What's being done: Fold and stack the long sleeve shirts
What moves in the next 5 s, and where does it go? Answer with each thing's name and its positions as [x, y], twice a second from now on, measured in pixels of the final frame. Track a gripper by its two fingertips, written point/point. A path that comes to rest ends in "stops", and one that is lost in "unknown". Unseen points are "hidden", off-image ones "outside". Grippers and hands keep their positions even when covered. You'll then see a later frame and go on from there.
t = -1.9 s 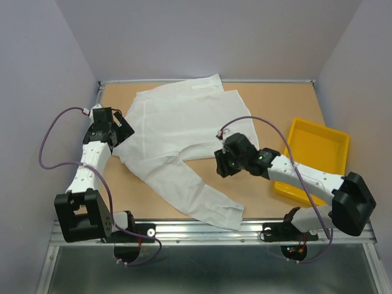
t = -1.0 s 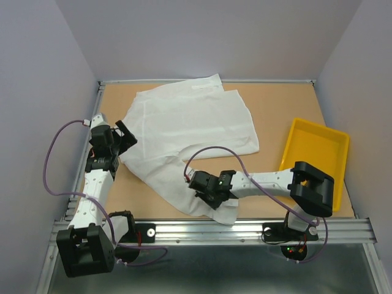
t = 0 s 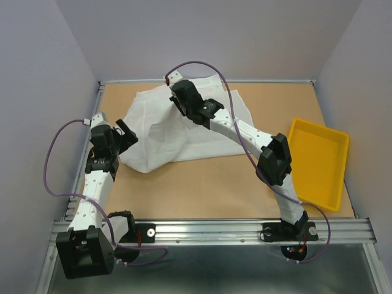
robot's left gripper: [117, 144]/[134, 134] [119, 144]/[135, 134] [125, 143]/[141, 134] [129, 154]/[143, 144] [126, 156]/[141, 146] [128, 148]/[141, 137] [135, 165]/[145, 154] [129, 165]/[139, 153] [134, 164]/[142, 153] stops
robot's right gripper: [186, 102]/[186, 102] [179, 88]/[179, 88] [180, 77]/[180, 77] [179, 81]/[179, 81] [180, 85]/[180, 85] [182, 102]/[182, 102] [182, 100]/[182, 100] [185, 99]/[185, 99] [196, 99]/[196, 99] [211, 116]/[212, 115] [213, 127]/[221, 116]

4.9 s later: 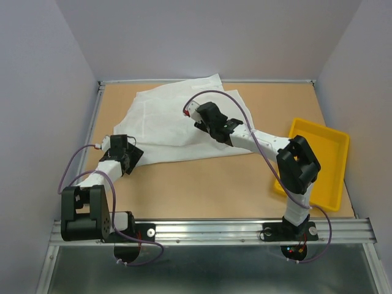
robot's right gripper: [214, 124]/[219, 116] [220, 114]/[233, 111] [221, 139]/[230, 143] [217, 141]/[224, 146] [221, 142]/[227, 147] [222, 143]/[225, 146] [224, 139]/[224, 139] [234, 141]/[234, 141] [243, 139]/[243, 139] [243, 134]/[243, 134] [247, 128]/[251, 128]

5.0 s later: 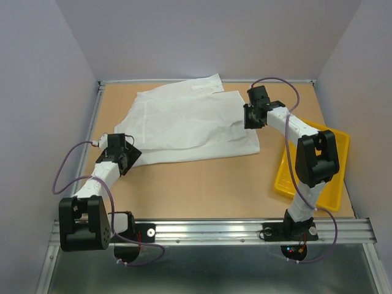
robot's left gripper: [129, 166]/[138, 155] [134, 146]/[146, 133] [151, 140]/[162, 130] [150, 144]/[161, 134] [150, 144]/[160, 134] [149, 144]/[160, 134] [147, 144]/[157, 135] [146, 141]/[159, 132] [172, 122]/[186, 116] [175, 133]/[187, 127] [152, 132]/[162, 123]
robot's right gripper: [248, 127]/[252, 127] [242, 130]/[250, 133] [237, 132]/[245, 137] [240, 133]/[246, 139] [242, 132]/[246, 136] [245, 132]/[245, 132] [249, 131]/[249, 131] [249, 137]/[255, 142] [230, 112]/[234, 116] [229, 127]/[233, 130] [228, 117]/[232, 120]

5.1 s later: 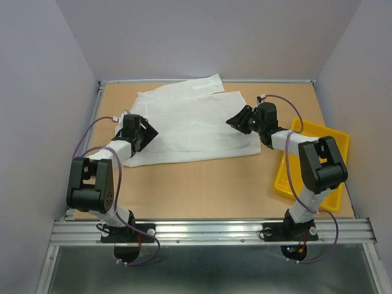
white long sleeve shirt: [187, 124] [187, 124] [189, 127] [190, 129] [191, 132] [192, 133] [193, 135] [197, 148] [197, 149] stops
robot's left gripper: [147, 142]/[157, 133] [133, 149]/[142, 137] [131, 157]/[142, 146] [130, 166]/[141, 155] [128, 172]/[139, 159] [145, 152]/[156, 144] [140, 162]/[149, 154] [140, 175]/[148, 165] [127, 143]/[141, 132] [132, 132]/[146, 127] [127, 145]/[138, 139]
robot's right gripper: [227, 122]/[230, 125] [233, 128]/[238, 130] [236, 142]/[241, 142] [243, 157]/[249, 157] [251, 169]/[258, 170] [236, 151]/[242, 151] [236, 160]/[242, 161] [242, 177]/[249, 179] [244, 143]/[255, 144] [255, 128]/[266, 131] [253, 137]/[262, 140]

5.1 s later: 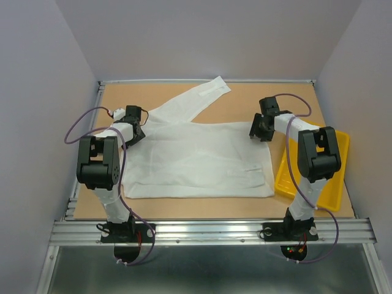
white long sleeve shirt: [195, 151] [195, 153] [195, 153] [195, 153] [195, 152] [194, 151] [193, 150] [193, 148] [192, 152] [190, 156] [190, 158]
robot's left gripper: [125, 147]/[136, 140] [116, 141]/[130, 134] [132, 125]/[147, 121] [137, 129]/[150, 126] [140, 127]/[150, 125] [143, 126]/[148, 125] [145, 126]/[145, 126] [142, 122]/[142, 122] [139, 129]/[139, 129] [137, 144]/[139, 143] [132, 154]/[143, 148]
robot's right gripper: [253, 137]/[262, 140] [254, 139]/[264, 141] [254, 125]/[265, 127] [254, 129]/[264, 131] [252, 126]/[261, 126] [246, 124]/[252, 123] [250, 124]/[250, 124] [255, 116]/[255, 116] [257, 128]/[257, 128] [259, 139]/[259, 139] [255, 155]/[259, 156]

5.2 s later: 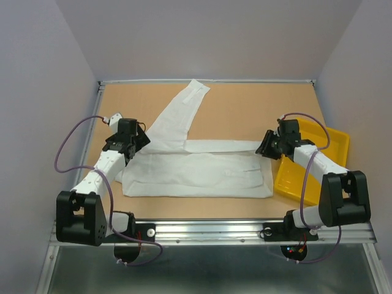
robot's left gripper: [127, 151]/[143, 141] [127, 154]/[141, 141] [133, 156]/[143, 147] [128, 151]/[135, 144] [119, 151]/[133, 139] [138, 111]/[156, 107] [148, 117]/[163, 115] [153, 116]/[163, 114] [161, 115]/[161, 115] [167, 146]/[176, 146] [150, 127]/[167, 122]
robot's right gripper: [256, 152]/[261, 154] [257, 133]/[265, 136] [254, 139]/[258, 141] [257, 139]/[259, 141] [258, 134]/[263, 137] [245, 129]/[257, 133] [241, 142]/[253, 145] [240, 145]/[255, 147] [240, 147]/[255, 149] stops

